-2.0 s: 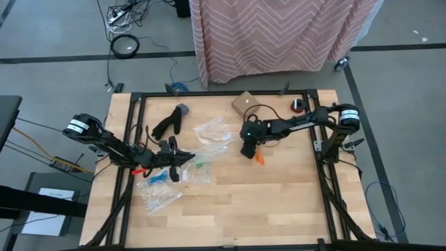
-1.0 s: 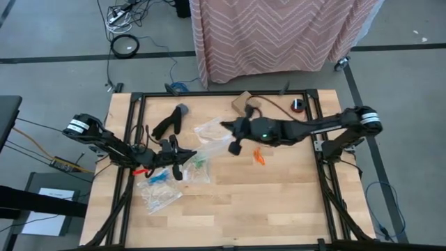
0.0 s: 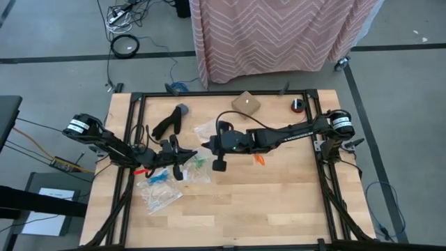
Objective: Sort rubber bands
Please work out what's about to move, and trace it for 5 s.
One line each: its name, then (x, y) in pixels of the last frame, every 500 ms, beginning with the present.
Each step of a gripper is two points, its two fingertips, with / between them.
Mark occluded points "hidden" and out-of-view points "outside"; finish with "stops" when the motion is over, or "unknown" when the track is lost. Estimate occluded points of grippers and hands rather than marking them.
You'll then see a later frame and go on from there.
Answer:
small dark rubber band: (202, 145) (206, 148) (209, 150) (213, 152) stops
black rubber band: hidden hidden hidden hidden hidden hidden hidden hidden (222, 125) (212, 136) (210, 142)
robot's right gripper: (204, 146)/(204, 146) (210, 149)/(210, 149) (209, 155)/(210, 146) (224, 137)/(226, 126) (256, 132)/(261, 125) (258, 141)/(264, 135) (260, 139)/(261, 138) (245, 122)/(245, 122) (222, 130)/(222, 130) (211, 142)/(211, 142) (213, 146)/(213, 146)

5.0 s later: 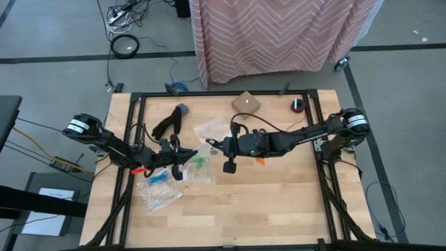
clear zip bag: (213, 147) (213, 148) (212, 150) (213, 150) (216, 153) (220, 158) (216, 142) (217, 147) stops
small dark rubber band: (215, 153) (214, 153) (211, 153) (212, 154) (216, 157) (220, 162) (218, 149) (217, 153) stops
black rubber band: (210, 142) (211, 144) (211, 149) (213, 150) (217, 153) (222, 159) (213, 144) (213, 149) stops
robot's right gripper: (213, 146)/(213, 146) (213, 148)/(213, 148) (216, 152)/(216, 152) (217, 154)/(217, 149) (228, 140)/(230, 132) (256, 132)/(260, 126) (260, 135)/(265, 130) (263, 139)/(267, 134) (266, 137)/(267, 136) (255, 122)/(255, 122) (229, 121)/(229, 121)

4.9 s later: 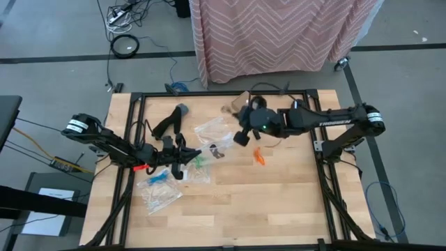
small dark rubber band: (218, 155) (214, 154) (210, 153) (207, 152) (209, 153) (216, 152) (223, 155) stops
black rubber band: (226, 109) (221, 122) (215, 135) (211, 146) (212, 148) (217, 146) (221, 149) stops
robot's right gripper: (234, 115)/(234, 115) (221, 132)/(221, 132) (215, 141)/(215, 141) (220, 149)/(220, 149) (221, 153)/(221, 151) (224, 140)/(225, 132) (255, 127)/(259, 121) (255, 136)/(260, 131) (255, 138)/(257, 136) (248, 119)/(248, 119) (225, 119)/(225, 119)

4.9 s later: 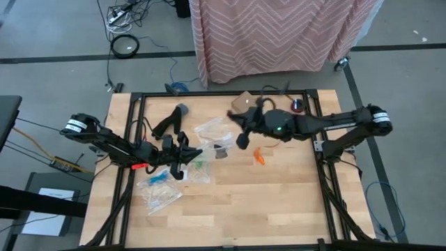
small dark rubber band: (221, 155) (220, 157) (216, 157) (213, 157) (210, 160) (211, 157) (213, 153) (217, 150) stops
black rubber band: (221, 153) (220, 154) (216, 155) (213, 155) (211, 158) (212, 155) (214, 152) (217, 148) stops
black rubber band: (220, 149) (220, 151) (216, 153) (214, 154) (212, 157) (212, 154) (214, 150) (217, 146) stops
black rubber band: (230, 114) (215, 131) (213, 144) (214, 147) (215, 150) (215, 150) (216, 147) (217, 141) (217, 140) stops
robot's left gripper: (202, 151)/(202, 151) (202, 151)/(202, 151) (202, 151)/(202, 151) (202, 151)/(202, 151) (202, 151)/(202, 151) (202, 150)/(202, 150) (202, 149)/(202, 149) (201, 143)/(201, 143) (200, 144)/(200, 144) (200, 141)/(200, 141) (199, 139)/(199, 139)
robot's right gripper: (230, 115)/(230, 115) (208, 136)/(208, 136) (214, 145)/(214, 145) (217, 151)/(217, 151) (217, 154)/(218, 152) (217, 154)/(217, 148) (211, 150)/(211, 142) (235, 136)/(237, 128) (237, 137)/(239, 129) (242, 145)/(242, 137) (234, 144)/(234, 136)

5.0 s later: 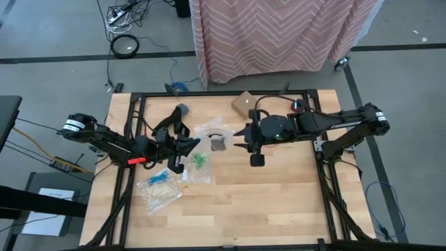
robot's right gripper: (234, 144)/(234, 137) (251, 130)/(251, 123) (243, 133)/(244, 126) (234, 134)/(235, 127) (235, 133)/(235, 127) (234, 131)/(235, 125) (234, 129)/(234, 129) (234, 133)/(234, 130) (224, 135)/(225, 127) (230, 134)/(230, 127) (229, 134)/(229, 130)

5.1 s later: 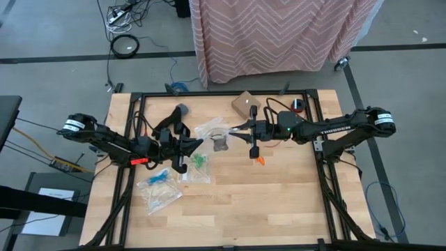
clear zip bag: (219, 140) (220, 136) (223, 138) (223, 141) (222, 144) (218, 142) (216, 165) (206, 188) (190, 199) (189, 196) (210, 170)
small dark rubber band: (220, 147) (221, 135) (222, 136) (222, 142) (222, 147) (217, 143) (214, 162) (206, 183) (192, 195) (191, 193) (210, 170)
black rubber band: (220, 144) (221, 134) (222, 136) (222, 141) (222, 145) (217, 143) (214, 162) (206, 183) (191, 195) (190, 193) (210, 169)
black rubber band: (220, 143) (221, 134) (222, 136) (222, 140) (222, 145) (217, 142) (214, 162) (206, 183) (191, 195) (191, 193) (211, 169)
black rubber band: (217, 138) (220, 132) (222, 135) (222, 138) (222, 142) (217, 141) (214, 161) (206, 182) (190, 195) (190, 192) (210, 167)
robot's left gripper: (202, 140)/(202, 140) (203, 140)/(203, 140) (210, 144)/(211, 146) (209, 141)/(209, 142) (208, 137)/(208, 138) (205, 131)/(205, 131) (212, 157)/(212, 157) (199, 170)/(199, 170) (183, 186)/(183, 186) (202, 173)/(202, 173) (215, 148)/(215, 148)
robot's right gripper: (229, 133)/(229, 130) (231, 127)/(231, 127) (233, 133)/(233, 133) (234, 135)/(234, 135) (233, 142)/(233, 141) (235, 145)/(236, 138) (239, 144)/(241, 136) (238, 151)/(238, 143) (227, 161)/(225, 152) (230, 175)/(227, 166) (243, 160)/(247, 151)

